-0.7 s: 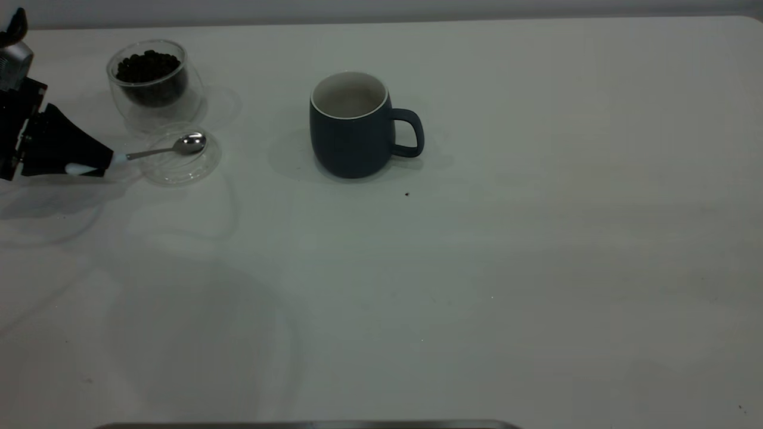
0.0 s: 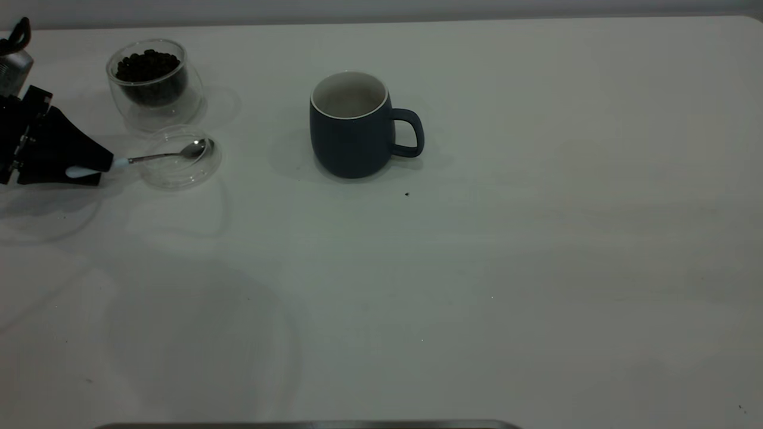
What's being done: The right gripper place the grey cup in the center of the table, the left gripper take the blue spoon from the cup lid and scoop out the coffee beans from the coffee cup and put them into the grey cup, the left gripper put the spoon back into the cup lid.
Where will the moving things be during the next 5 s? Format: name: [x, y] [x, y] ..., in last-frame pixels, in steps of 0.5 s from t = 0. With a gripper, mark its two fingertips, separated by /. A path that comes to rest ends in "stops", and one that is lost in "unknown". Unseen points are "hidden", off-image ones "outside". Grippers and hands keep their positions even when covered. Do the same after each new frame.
robot's left gripper: [105, 177]/[116, 162] [101, 146]/[110, 131] [81, 70]/[87, 51] outside outside outside outside outside outside outside outside

